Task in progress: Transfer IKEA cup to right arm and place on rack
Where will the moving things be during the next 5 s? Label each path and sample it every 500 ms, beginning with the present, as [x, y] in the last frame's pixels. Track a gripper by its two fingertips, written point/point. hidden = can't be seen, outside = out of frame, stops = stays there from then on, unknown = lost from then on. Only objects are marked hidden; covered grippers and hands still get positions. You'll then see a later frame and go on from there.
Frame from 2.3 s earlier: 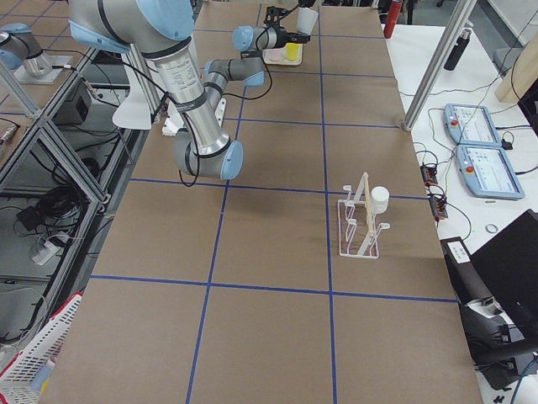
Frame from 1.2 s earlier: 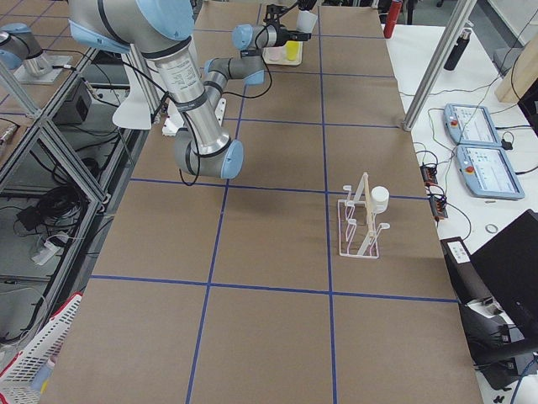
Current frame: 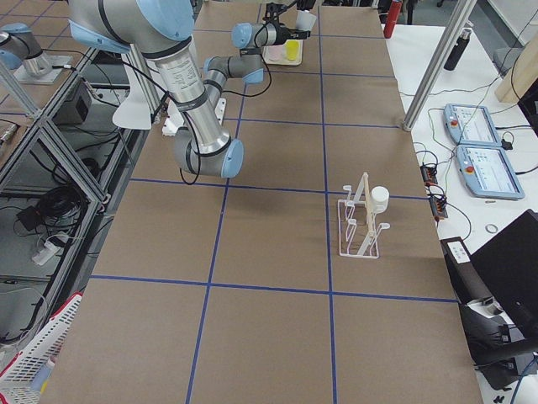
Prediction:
light grey cup: [305, 23] [315, 31] [324, 39] [333, 48] [346, 62] [360, 89] [373, 119] [382, 144] [384, 163] [386, 182] [387, 196]
robot's left gripper: [301, 23]/[302, 22] [302, 17]/[311, 15] [312, 9]/[323, 6] [323, 11]/[332, 8] [326, 12]/[329, 13] [322, 6]/[322, 9] [318, 6]/[318, 9] stops
robot's right gripper: [297, 32]/[309, 34] [299, 35]/[310, 36] [306, 42]/[317, 43] [323, 57]/[334, 56] [340, 76]/[352, 71] [356, 100]/[372, 92] [368, 130]/[385, 118] [382, 156]/[397, 141] [393, 180]/[406, 165] [391, 193]/[402, 180] [388, 198]/[397, 186]

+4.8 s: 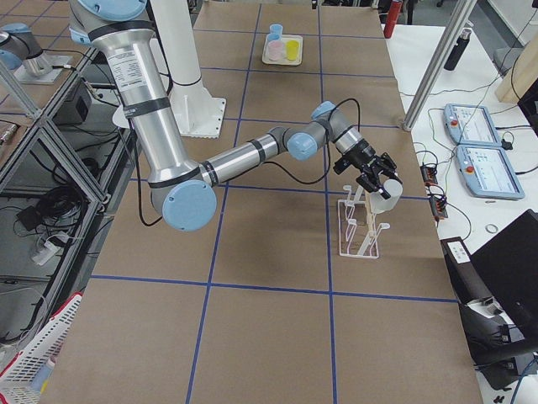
light grey cup: [388, 194] [387, 198] [386, 201] [385, 204] [385, 204] [384, 205] stops
robot's right gripper: [389, 198]/[399, 186] [388, 201]/[397, 189] [388, 204]/[397, 193] [387, 206]/[396, 195] [386, 205]/[395, 194] [385, 206]/[394, 195] [385, 207]/[394, 196] [385, 209]/[394, 198] [384, 209]/[393, 199] [382, 207]/[391, 197] [381, 206]/[390, 195]

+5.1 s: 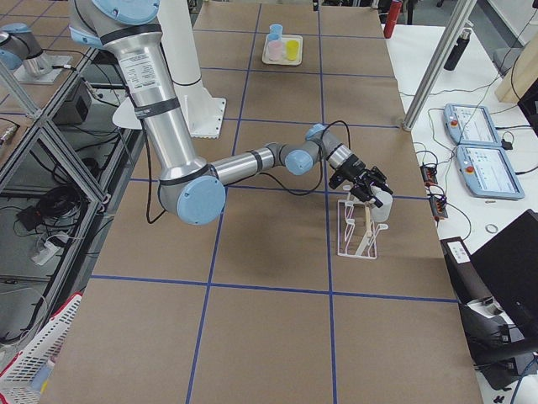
yellow cup: [292, 50] [292, 50] [292, 50] [292, 50] [292, 50] [292, 50] [292, 50] [291, 50] [291, 50] [294, 48] [302, 41]
robot's left gripper: [316, 8]/[315, 11] [316, 8]/[315, 11] [316, 7]/[315, 10] [318, 1]/[316, 7] [313, 14]/[310, 21] [301, 27]/[298, 35] [297, 33]/[296, 41] [295, 36]/[293, 44] [293, 41]/[292, 44] [291, 43]/[291, 43] [297, 35]/[297, 35]
robot's right gripper: [381, 206]/[390, 195] [380, 203]/[392, 189] [384, 192]/[399, 175] [365, 176]/[388, 164] [347, 147]/[366, 151] [338, 128]/[351, 139] [334, 122]/[346, 136] [334, 122]/[345, 135] [334, 122]/[345, 135] [333, 121]/[345, 134] [335, 111]/[348, 123]

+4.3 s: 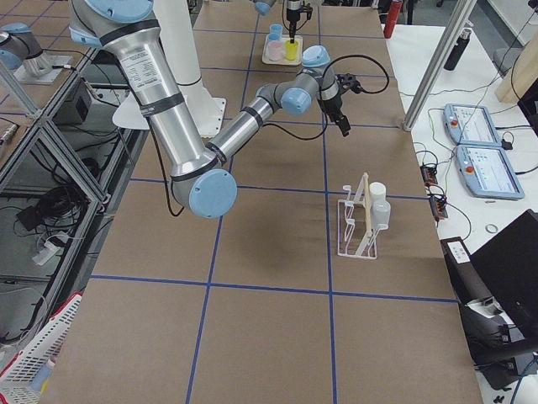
yellow cup: [291, 50] [299, 44] [307, 38] [315, 31] [319, 23] [316, 19] [313, 15] [310, 18] [307, 21] stops
robot's left gripper: [292, 43]/[292, 43] [292, 41]/[292, 41] [305, 28]/[305, 28] [312, 24]/[312, 24] [315, 18]/[316, 18] [311, 13]/[311, 13] [309, 10]/[310, 10] [306, 13]/[307, 13] [304, 16]/[304, 16] stops
robot's right gripper: [334, 122]/[345, 135] [334, 117]/[346, 129] [336, 98]/[350, 110] [336, 80]/[351, 90] [318, 60]/[336, 67] [309, 45]/[326, 50] [302, 37]/[319, 41] [298, 36]/[315, 39] stops

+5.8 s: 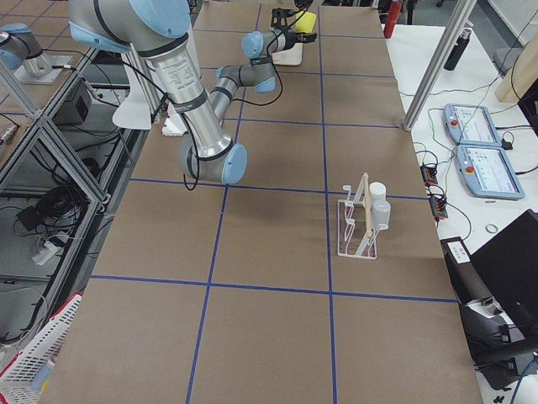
yellow cup: [304, 24] [304, 25] [305, 26] [306, 28] [308, 30] [318, 38] [335, 54] [353, 75] [366, 100] [373, 130] [381, 159]
robot's left gripper: [301, 20]/[301, 19] [300, 20]/[301, 20] [301, 20]/[301, 20] [299, 20]/[303, 19] [297, 16]/[308, 12] [307, 15]/[316, 10] [316, 21]/[321, 20] [320, 17]/[323, 19] [319, 14]/[322, 17] [319, 9]/[319, 14] [318, 9]/[318, 13]
robot's right gripper: [300, 34]/[315, 35] [299, 35]/[315, 36] [299, 36]/[313, 37] [301, 36]/[312, 37] [302, 37]/[313, 38] [312, 50]/[323, 51] [329, 64]/[339, 66] [343, 83]/[356, 85] [357, 110]/[372, 109] [365, 148]/[382, 141] [378, 177]/[396, 162]

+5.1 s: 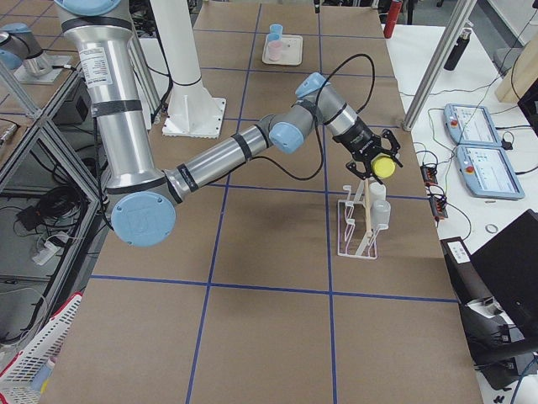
yellow cup: [382, 166] [391, 190] [393, 205] [391, 213] [389, 218] [388, 221] [388, 221] [385, 229] [382, 237] stops
robot's right gripper: [383, 183]/[400, 168] [395, 204]/[410, 188] [402, 221]/[414, 206] [398, 223]/[409, 208] [395, 228]/[406, 213] [394, 230]/[405, 215] [394, 230]/[404, 216] [394, 232]/[404, 218] [393, 233]/[405, 218] [393, 226]/[407, 205] [386, 212]/[406, 190]

